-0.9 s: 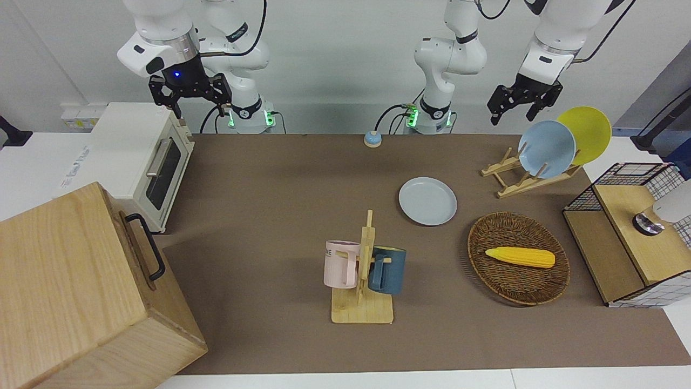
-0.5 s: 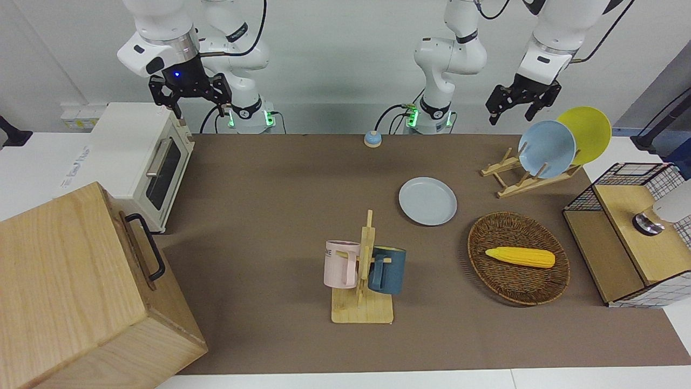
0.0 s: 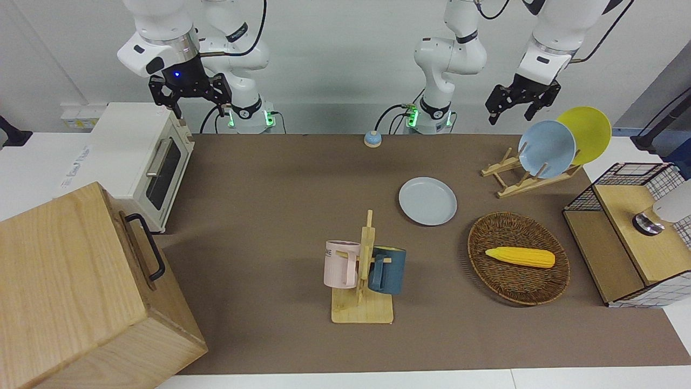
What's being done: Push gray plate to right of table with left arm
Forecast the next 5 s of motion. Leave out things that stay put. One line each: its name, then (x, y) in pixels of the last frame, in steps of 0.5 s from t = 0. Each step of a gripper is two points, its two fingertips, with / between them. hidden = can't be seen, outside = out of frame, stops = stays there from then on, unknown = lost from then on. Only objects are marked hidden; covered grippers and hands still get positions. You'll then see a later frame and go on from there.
gray plate: (428, 201) (428, 201) (428, 201) (428, 201) (428, 201) (428, 201) (428, 201) (428, 201) (427, 201) (419, 200) (387, 197)
right gripper: (492, 124)/(528, 120) (493, 124)/(529, 120) (495, 124)/(530, 120) (493, 124)/(528, 120) (485, 131)/(518, 127) (467, 156)/(496, 152) (452, 177)/(478, 173) (444, 191)/(464, 189) (447, 195)/(454, 194) (441, 195)/(445, 194) (409, 192)/(413, 191)

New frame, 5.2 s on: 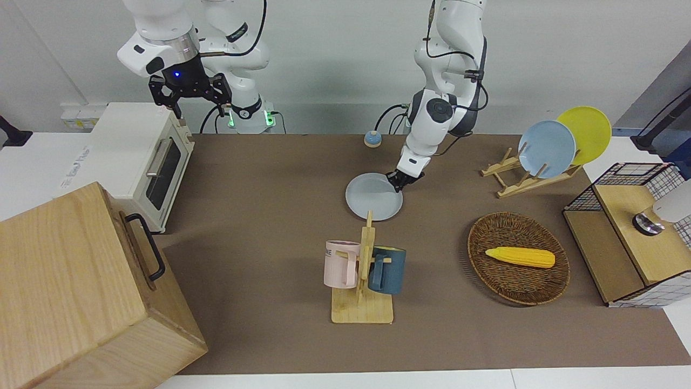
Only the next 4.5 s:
gray plate: (374, 197) (346, 196) (322, 192) (308, 191) stops
right gripper: (396, 191)/(401, 190) (369, 190)/(373, 189) (345, 186)/(349, 185) (330, 185)/(335, 184) (321, 184)/(332, 183) (319, 182)/(341, 180) (345, 178)/(373, 176) (402, 175)/(432, 171) (449, 152)/(481, 149) (475, 140)/(507, 137)

